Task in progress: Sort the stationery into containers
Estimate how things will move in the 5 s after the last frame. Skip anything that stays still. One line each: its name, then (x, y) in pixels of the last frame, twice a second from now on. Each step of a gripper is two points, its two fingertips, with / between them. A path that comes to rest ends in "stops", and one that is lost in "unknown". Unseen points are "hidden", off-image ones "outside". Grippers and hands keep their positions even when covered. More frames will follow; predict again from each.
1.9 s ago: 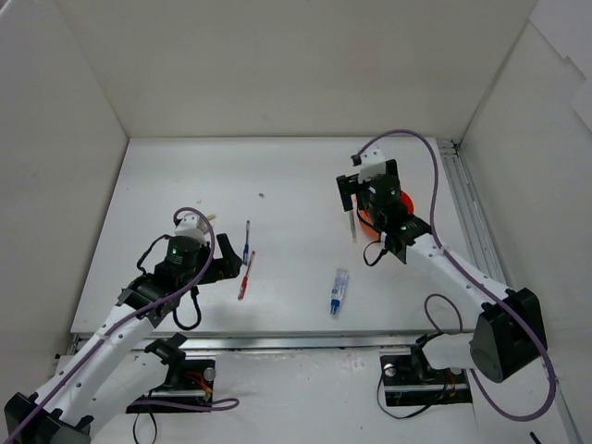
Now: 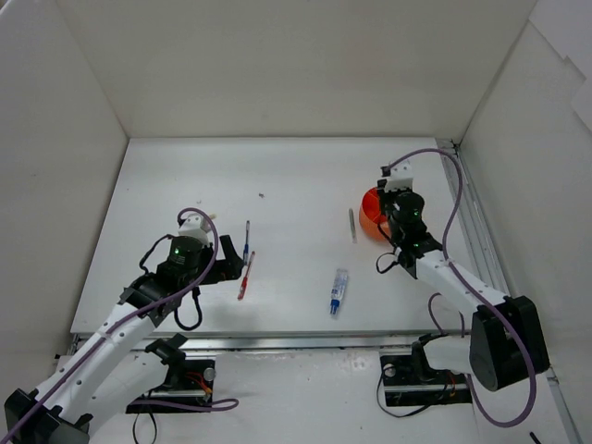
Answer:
robot's right gripper: (385, 186)/(391, 185) (371, 185)/(375, 182) (364, 194)/(367, 190) (361, 202)/(363, 198) (367, 203)/(369, 199) (372, 203)/(373, 199) (384, 184)/(388, 181) (409, 178)/(414, 179) (423, 186)/(427, 189) stops

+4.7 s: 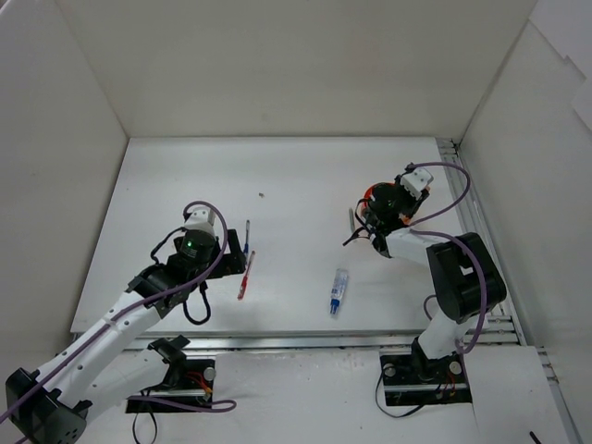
robot's right gripper: (424, 188)/(427, 192) (421, 191)/(425, 195) (415, 191)/(423, 200) (404, 179)/(427, 198) (359, 182)/(392, 188) (371, 197)/(404, 200) (385, 185)/(416, 191) (382, 188)/(413, 193) (382, 167)/(414, 171) (381, 171)/(411, 176) (383, 178)/(413, 184)

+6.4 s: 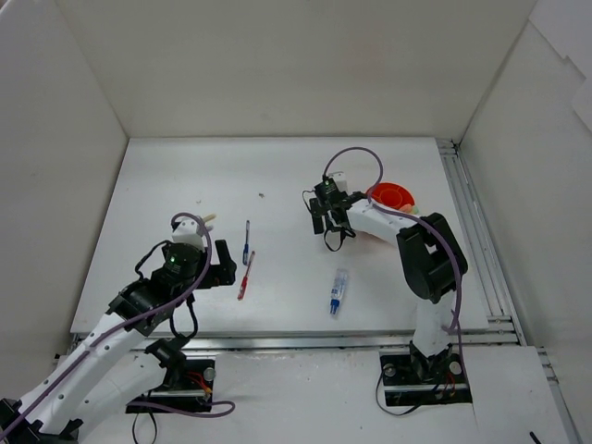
slim grey pen: hidden hidden hidden hidden hidden hidden hidden hidden (285, 254) (289, 262) (291, 268)
robot's left gripper: (202, 266)/(235, 264) (202, 266)/(235, 264) (199, 266)/(232, 264) (200, 265)/(233, 263) (200, 264)/(233, 261) (200, 262)/(233, 259) (199, 261)/(232, 259) (214, 248)/(246, 248) (258, 239)/(282, 254) (277, 258)/(290, 284) (280, 264)/(289, 283)
robot's right gripper: (324, 229)/(353, 225) (326, 232)/(354, 228) (327, 232)/(349, 231) (331, 233)/(355, 231) (346, 230)/(370, 230) (350, 232)/(361, 232) (352, 232)/(353, 232) (316, 234)/(317, 233) (294, 260)/(294, 259) (301, 263)/(300, 261) (308, 272)/(308, 271)

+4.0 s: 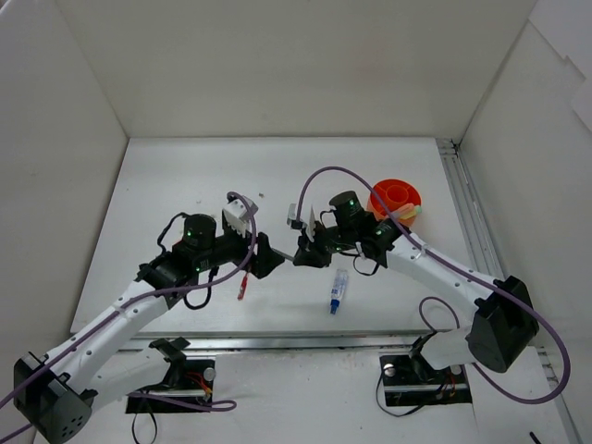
slim grey pen: (286, 256) (289, 262) (291, 269) (287, 276) (286, 271) (286, 268) (283, 266) (280, 259) (279, 248) (281, 238) (280, 234)
robot's left gripper: (261, 240)/(284, 257) (278, 259)/(291, 284) (281, 264)/(289, 282) (290, 267)/(290, 267) (289, 265)/(290, 269) (289, 269)/(290, 270) (289, 268)/(290, 269) (282, 262)/(283, 263) (276, 252)/(277, 253) (278, 243)/(279, 244) (280, 236)/(281, 237)
robot's right gripper: (294, 261)/(294, 260) (301, 263)/(300, 261) (308, 272)/(308, 271) (301, 278)/(301, 276) (299, 272)/(298, 270) (299, 267)/(299, 266) (300, 269)/(298, 261) (305, 258)/(309, 224) (307, 207)/(330, 208) (283, 210)/(297, 224) (276, 221)/(285, 231)

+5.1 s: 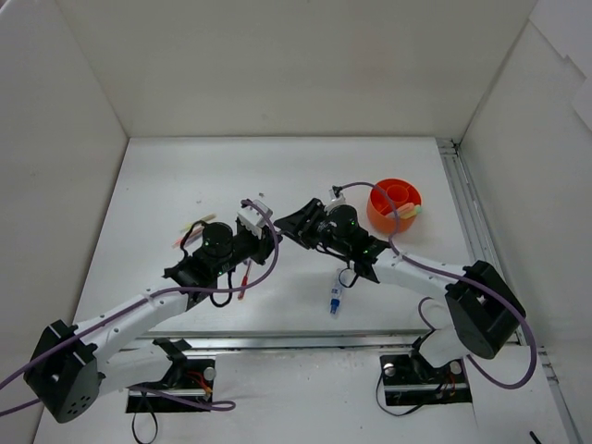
slim grey pen: (279, 233) (280, 231) (334, 200) hidden hidden hidden hidden hidden hidden hidden hidden
robot's left gripper: (281, 235)/(282, 236) (270, 228)/(294, 248) (237, 239)/(267, 251) (229, 245)/(260, 254) (230, 246)/(261, 255) (229, 245)/(260, 254) (227, 253)/(259, 260) (230, 285)/(260, 287) (229, 284)/(260, 285) (178, 245)/(207, 232) (189, 214)/(217, 215)
robot's right gripper: (276, 224)/(281, 229) (285, 213)/(286, 214) (363, 170)/(365, 171) (390, 170)/(393, 170) (383, 170)/(385, 170) (377, 181)/(379, 181) (365, 178)/(391, 177) (341, 194)/(372, 188) (336, 209)/(366, 203) (337, 210)/(367, 206) (340, 217)/(370, 211)

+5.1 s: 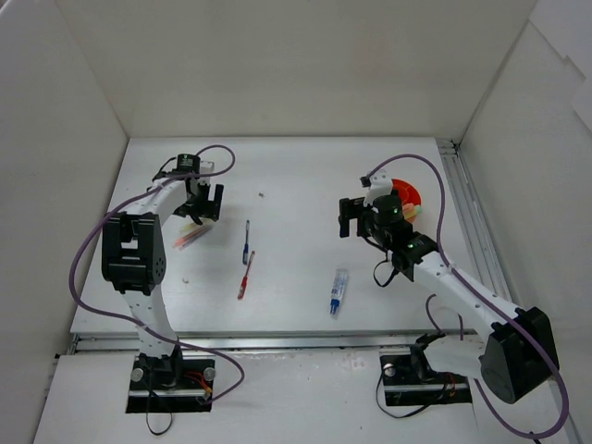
slim yellow highlighter: (198, 223) (196, 224) (197, 223) (198, 223) (203, 218) (214, 211) (242, 204) (261, 200) (261, 203) (261, 207) (261, 210)
slim orange highlighter: (189, 237) (188, 236) (188, 236) (189, 236) (201, 243) (213, 250) (224, 253) (231, 255) stops
slim purple highlighter: (196, 238) (194, 240) (196, 240) (199, 240) (210, 244) (221, 249) (232, 251) (239, 253) stops
robot's left gripper: (190, 216)/(216, 219) (199, 219)/(212, 223) (205, 220)/(212, 221) (207, 213)/(215, 215) (214, 207)/(215, 208) (217, 194)/(218, 194) (230, 176)/(231, 175) (255, 189)/(256, 188) (249, 188)/(250, 188) (249, 193)/(250, 192) (249, 197)/(250, 196)
robot's right gripper: (340, 218)/(371, 212) (343, 219)/(373, 213) (344, 217)/(375, 211) (345, 217)/(376, 212) (346, 217)/(377, 212) (342, 219)/(372, 211) (313, 246)/(336, 222) (287, 237)/(308, 211) (270, 238)/(288, 210) (270, 231)/(280, 213) (267, 226)/(273, 214)

